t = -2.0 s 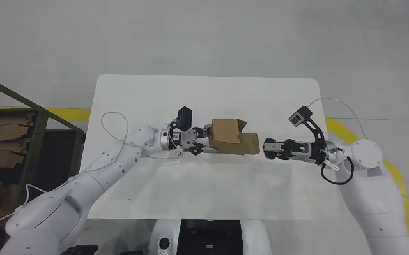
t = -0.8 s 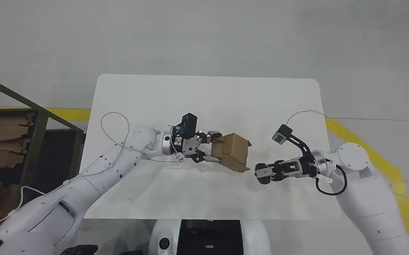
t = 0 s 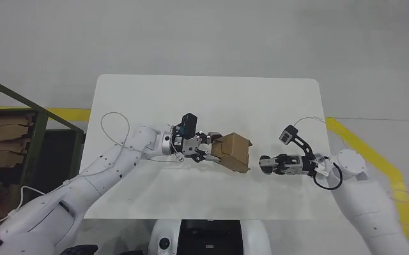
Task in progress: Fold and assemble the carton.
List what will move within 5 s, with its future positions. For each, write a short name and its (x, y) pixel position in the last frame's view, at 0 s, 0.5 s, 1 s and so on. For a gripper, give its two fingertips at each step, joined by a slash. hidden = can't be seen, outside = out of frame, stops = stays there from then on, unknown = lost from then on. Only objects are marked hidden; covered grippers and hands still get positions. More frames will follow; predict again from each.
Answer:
robot's left gripper: (222, 139)/(221, 159) (222, 139)/(221, 159) (222, 139)/(221, 159) (222, 138)/(221, 160) (218, 130)/(216, 169) (218, 130)/(216, 169) (221, 131)/(219, 170) (222, 130)/(221, 167) (225, 136)/(225, 161) (222, 136)/(222, 159) (216, 132)/(217, 155)
robot's right gripper: (259, 163)/(259, 163) (243, 157)/(243, 157) (234, 150)/(234, 151) (228, 151)/(228, 151) (228, 149)/(228, 149) (226, 152)/(226, 152) (223, 152)/(223, 152) (222, 152)/(222, 152) (222, 152)/(222, 152) (232, 146)/(231, 147) (251, 144)/(251, 144)

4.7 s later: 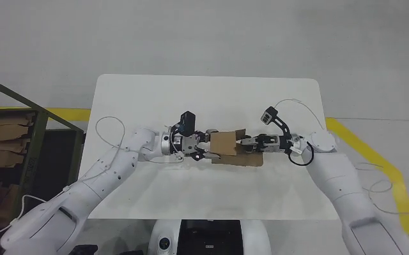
robot's right gripper: (240, 142)/(240, 142) (254, 149)/(254, 149) (240, 159)/(240, 159) (232, 154)/(232, 154) (248, 139)/(248, 139) (244, 135)/(244, 135) (231, 145)/(231, 145) (246, 137)/(246, 137) (243, 150)/(243, 150) (230, 153)/(230, 154) (261, 141)/(261, 141)

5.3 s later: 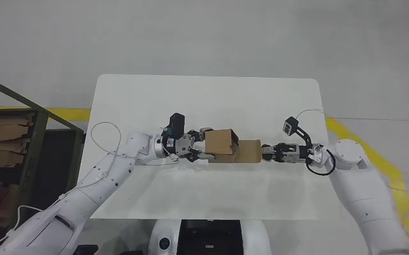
robot's right gripper: (259, 151)/(259, 151) (246, 152)/(246, 152) (243, 150)/(243, 151) (243, 151)/(244, 153) (243, 150)/(243, 152) (241, 149)/(241, 150) (237, 150)/(237, 150) (233, 148)/(234, 150) stops

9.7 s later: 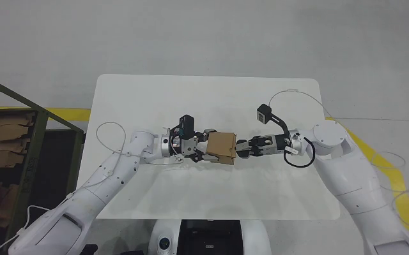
brown cardboard carton: (221, 148) (220, 153) (224, 158) (228, 159) stops
robot's left gripper: (216, 132)/(218, 161) (216, 132)/(218, 161) (205, 123)/(212, 159) (199, 116)/(208, 151) (207, 107)/(219, 138) (216, 109)/(227, 139) (219, 117)/(228, 147) (219, 120)/(227, 151) (212, 115)/(223, 145) (215, 118)/(224, 148) (214, 117)/(224, 148)
robot's right gripper: (234, 148)/(235, 148) (234, 148)/(234, 148) (240, 140)/(244, 154) (231, 172)/(236, 186) (218, 172)/(225, 187) (209, 168)/(220, 183) (212, 162)/(222, 178) (214, 157)/(223, 175) (214, 162)/(223, 181) (211, 158)/(221, 177) (212, 157)/(222, 177)

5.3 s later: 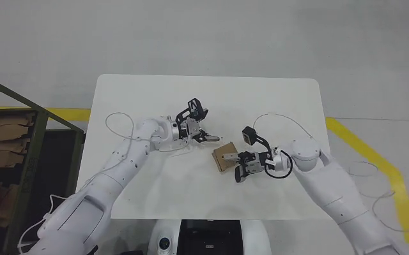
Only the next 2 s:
robot's left gripper: (207, 112)/(218, 141) (192, 101)/(206, 131) (171, 92)/(189, 120) (161, 90)/(181, 117) (162, 90)/(181, 118)
robot's right gripper: (223, 156)/(232, 175) (259, 135)/(261, 153) (296, 114)/(294, 128) (321, 102)/(318, 115) (322, 101)/(318, 114)

